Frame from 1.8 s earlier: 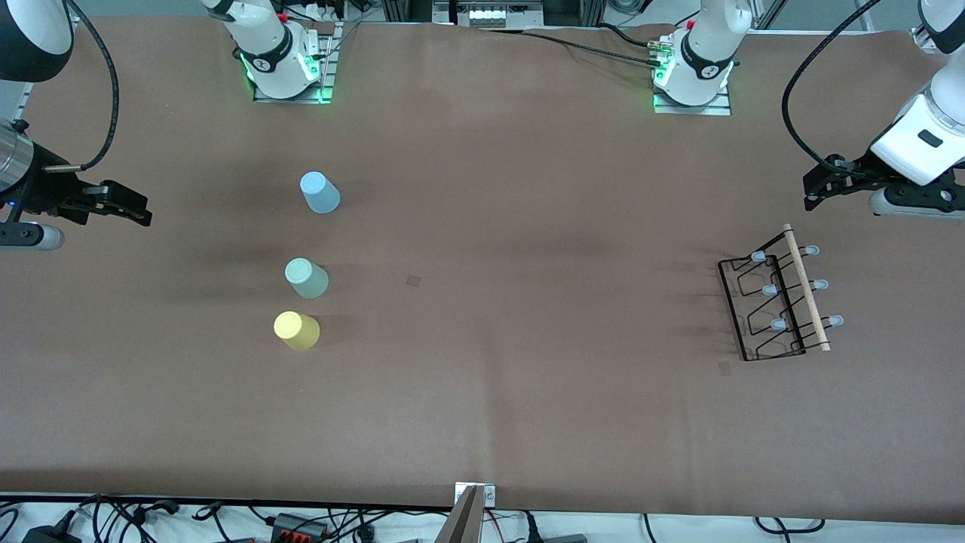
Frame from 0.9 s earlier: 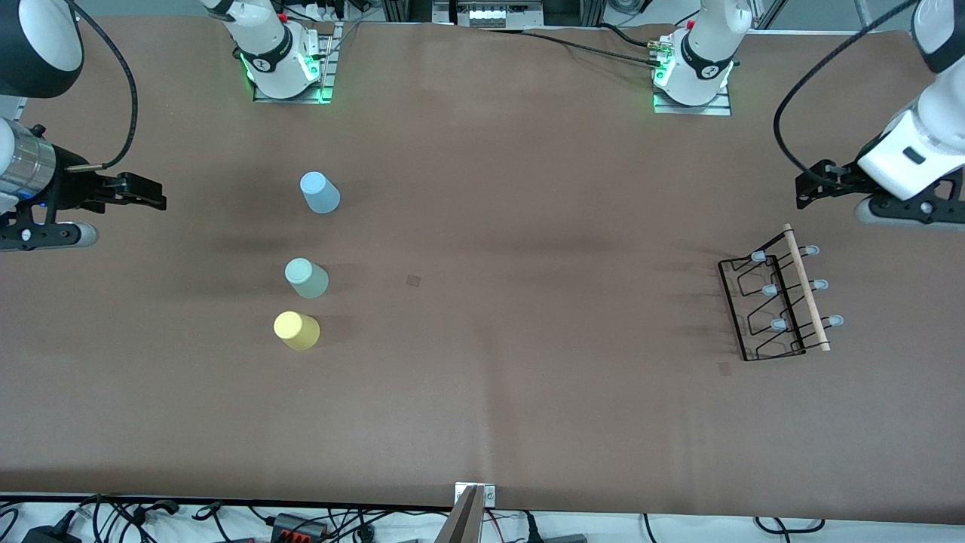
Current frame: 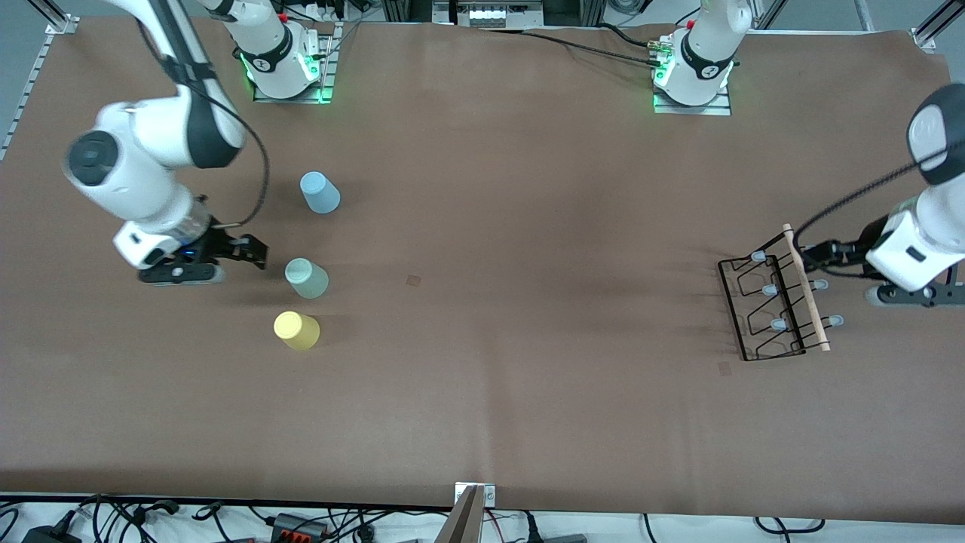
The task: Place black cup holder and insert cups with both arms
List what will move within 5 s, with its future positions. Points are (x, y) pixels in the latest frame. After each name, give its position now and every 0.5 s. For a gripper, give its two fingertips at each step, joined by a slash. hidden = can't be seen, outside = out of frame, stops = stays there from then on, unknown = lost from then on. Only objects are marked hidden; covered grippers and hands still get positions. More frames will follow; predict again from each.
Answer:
black wire cup holder with wooden handle: (777, 297) (777, 297) (777, 297) (779, 298) (782, 299) (782, 300) (705, 278) (610, 269) (543, 272) (524, 274) (520, 272)
pale green cup: (306, 278) (306, 278) (306, 278) (306, 276) (306, 274) (306, 272) (288, 245) (285, 234) (289, 234) stops
robot's left gripper: (807, 270)/(861, 270) (794, 295)/(838, 293) (787, 294)/(815, 292) (794, 292)/(810, 291) (798, 292)/(806, 292) (804, 294)/(812, 293) (748, 270)/(757, 271) (606, 251)/(614, 252) (540, 253)/(548, 253) (516, 256)/(524, 256) (510, 255)/(518, 255)
robot's right gripper: (218, 268)/(262, 266) (257, 280)/(298, 278) (272, 278)/(312, 276) (278, 278)/(317, 277) (282, 278)/(317, 276) (284, 270)/(312, 268) (252, 232)/(285, 229) (258, 230)/(292, 226) stops

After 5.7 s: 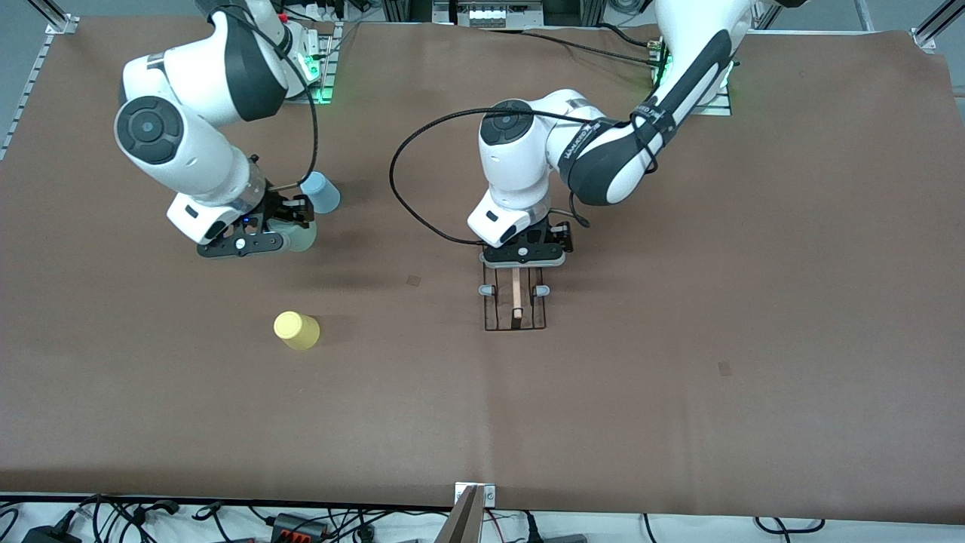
pale green cup: (297, 232) (369, 219) (441, 205) (468, 214) (482, 223) (483, 230) stops
yellow cup: (297, 329) (297, 329) (297, 329) (297, 329) (297, 329) (297, 329) (297, 329) (297, 330) (297, 331) (301, 327) (387, 298)
robot's left gripper: (511, 261)/(554, 259) (535, 262)/(583, 255) (657, 270)/(712, 275) (745, 252)/(805, 258) (777, 251)/(834, 252) (808, 252)/(866, 248) (794, 213)/(854, 213) stops
robot's right gripper: (269, 228)/(303, 224) (334, 204)/(367, 209) (425, 190)/(456, 198) (461, 209)/(490, 218) (468, 213)/(497, 221) (449, 223)/(491, 235) (295, 286)/(341, 288) (256, 324)/(299, 320) (266, 330)/(308, 325) (275, 330)/(305, 325) (353, 289)/(387, 291)

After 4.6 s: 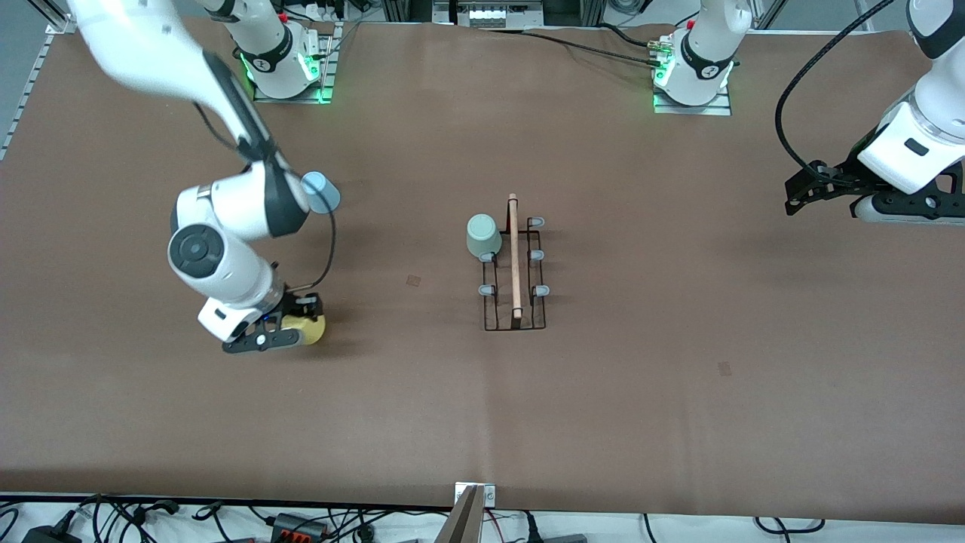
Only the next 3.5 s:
yellow cup: (303, 326) (413, 290) (478, 285) (487, 284) (492, 296) stops
robot's right gripper: (281, 323)/(311, 319) (387, 280)/(421, 284) (459, 274)/(492, 277) (468, 273)/(500, 276) (448, 277)/(495, 281) (223, 253)/(279, 262) (37, 204)/(100, 211) (45, 201)/(105, 208)

